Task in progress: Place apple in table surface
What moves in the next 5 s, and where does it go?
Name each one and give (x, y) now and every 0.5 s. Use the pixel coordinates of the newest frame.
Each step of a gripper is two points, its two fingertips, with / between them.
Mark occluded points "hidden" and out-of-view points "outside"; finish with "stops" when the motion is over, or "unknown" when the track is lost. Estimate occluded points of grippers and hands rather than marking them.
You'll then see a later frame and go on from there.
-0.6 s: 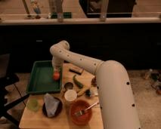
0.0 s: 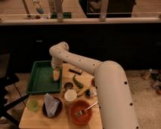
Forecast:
red apple: (56, 76) (56, 76) (57, 76) (57, 76) (57, 77) (57, 77) (57, 77) (58, 77) (58, 77) (59, 77) (61, 77)
robot's right gripper: (55, 79)/(53, 66) (55, 81)/(53, 69) (55, 83)/(54, 70) (57, 83)/(56, 70) (57, 83)/(56, 71) (58, 83)/(57, 71) (58, 83)/(58, 71) (59, 83)/(59, 71) (59, 84)/(60, 72) (60, 81)/(60, 75) (60, 76)/(60, 75)

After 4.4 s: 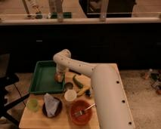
red apple: (58, 77) (61, 77) (63, 77) (66, 76) (69, 76) (71, 76) (74, 76) (77, 75) (79, 75) (82, 75) (85, 75)
robot's right gripper: (59, 82)/(60, 74) (60, 76)/(60, 75) (62, 75)/(62, 74) (64, 74)/(64, 73) (69, 73)/(69, 72) (73, 73)/(73, 72) (77, 74)/(77, 73) (79, 75)/(79, 74) (81, 75)/(81, 75) (84, 76)/(84, 75) (86, 76)/(86, 75)

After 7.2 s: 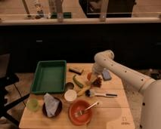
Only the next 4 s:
red apple: (91, 77) (91, 77) (88, 76) (88, 75) (87, 74) (87, 74) (87, 74) (87, 75) (87, 78)
robot's right gripper: (91, 78)/(92, 76) (91, 78)/(92, 76) (89, 77)/(89, 76) (89, 77)/(89, 75) (88, 76)/(88, 74) (87, 77)/(88, 73) (87, 81)/(89, 69) stops

